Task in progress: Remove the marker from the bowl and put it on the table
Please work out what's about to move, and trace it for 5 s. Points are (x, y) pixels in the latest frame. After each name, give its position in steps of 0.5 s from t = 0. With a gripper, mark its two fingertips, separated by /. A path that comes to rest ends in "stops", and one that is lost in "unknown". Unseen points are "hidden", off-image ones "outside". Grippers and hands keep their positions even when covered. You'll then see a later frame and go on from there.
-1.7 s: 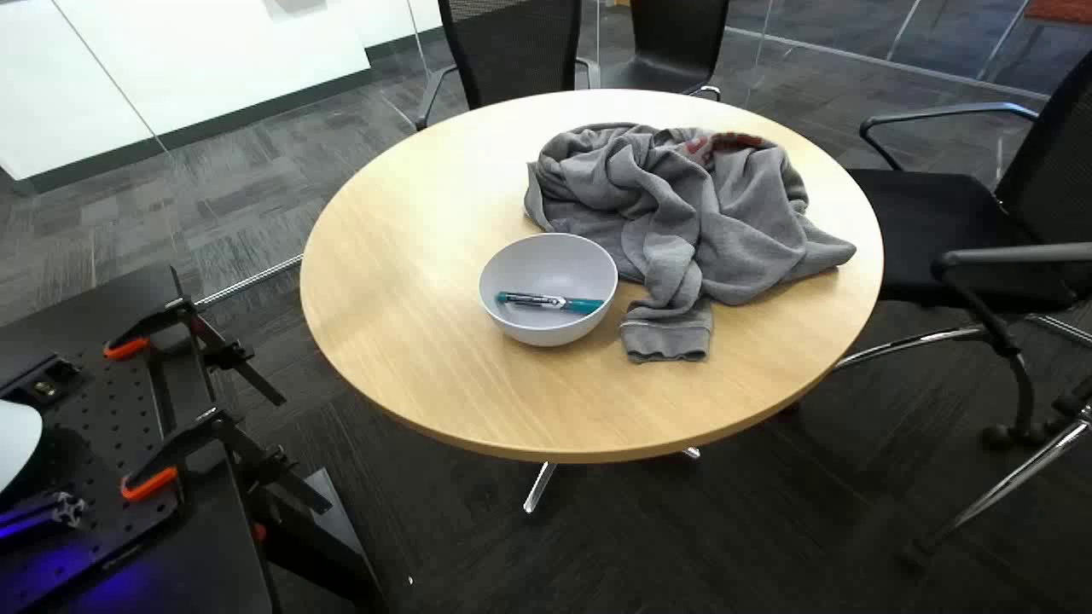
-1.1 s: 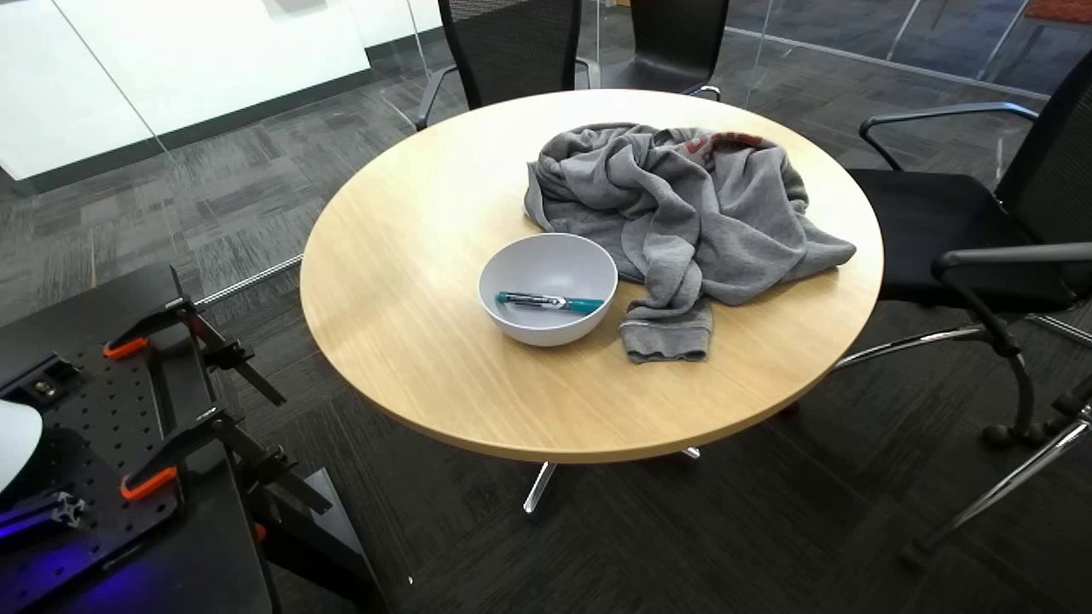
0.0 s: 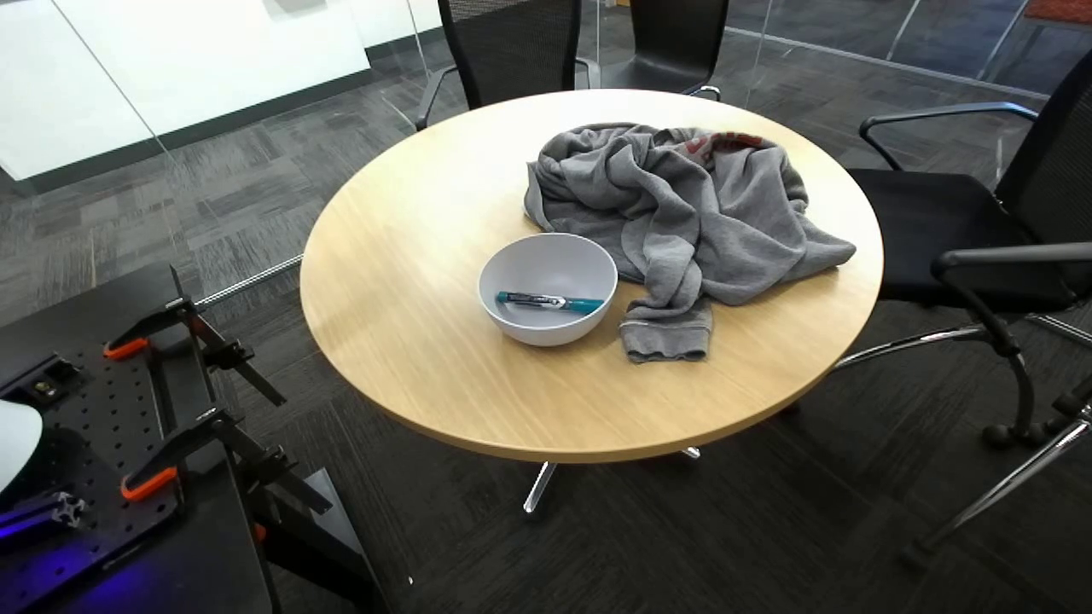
gripper: outside outside (470, 115)/(491, 70) (470, 188)/(495, 141) (470, 192)/(495, 146) (472, 230)/(494, 186) (482, 263)/(503, 220) (507, 288)/(525, 242) (530, 304)/(544, 257) (543, 312)/(556, 266) (554, 318)/(564, 274)

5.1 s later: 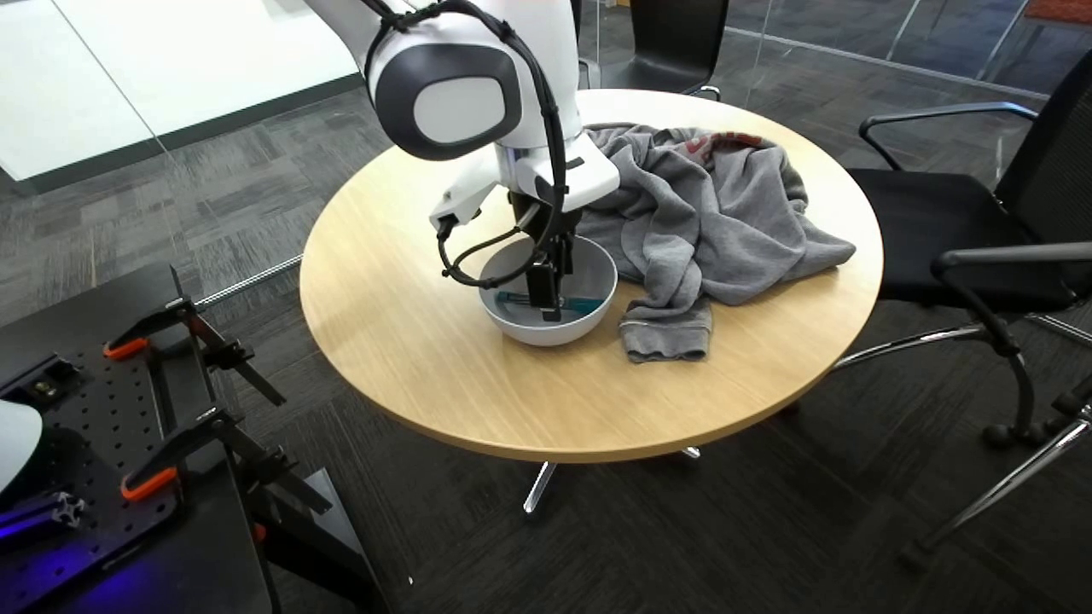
teal and black marker: (549, 302) (550, 300) (552, 296) (543, 266) (520, 210) (476, 149) (424, 109) (397, 126) (399, 142) (412, 144) (430, 152)
gripper: (555, 319)/(565, 275) (563, 318)/(568, 295) (567, 311)/(569, 301) (562, 282)/(564, 274) (539, 224)/(540, 216) (504, 137)/(503, 133) (445, 108)/(440, 106) (416, 132)/(407, 131) (418, 145)/(408, 144) (431, 146)/(422, 146) (443, 150)/(433, 150)

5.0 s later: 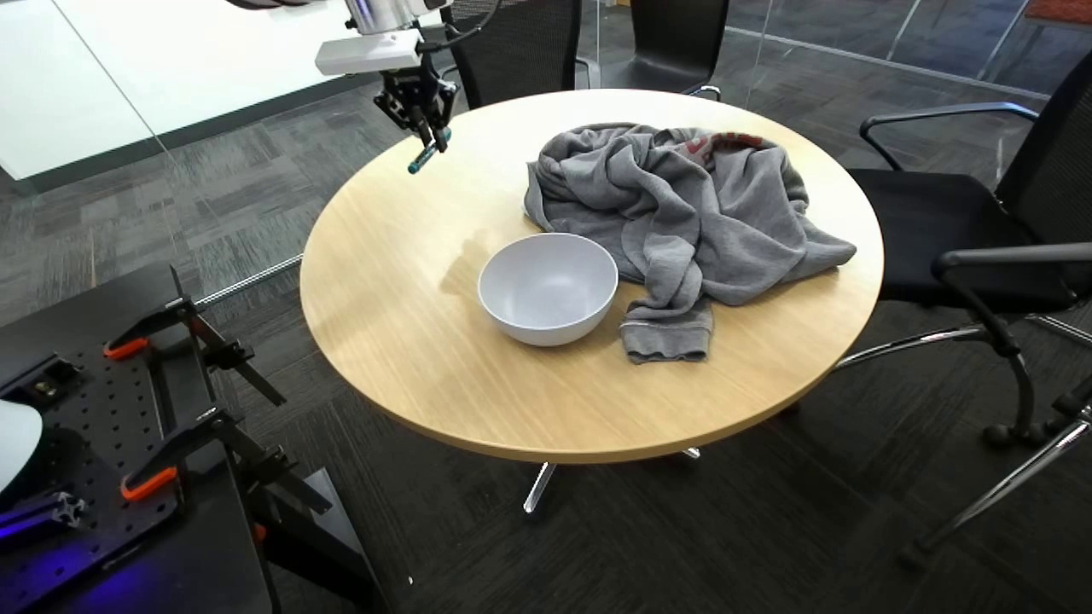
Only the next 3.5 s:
teal and black marker: (430, 152) (436, 172) (446, 187) (454, 196) (449, 199) (443, 200) stops
gripper: (443, 150)/(433, 150) (447, 169)/(437, 170) (454, 188)/(444, 189) (465, 193)/(452, 194) (478, 165)/(439, 171) (474, 111)/(427, 125) (456, 71)/(408, 89) (443, 55)/(394, 76)

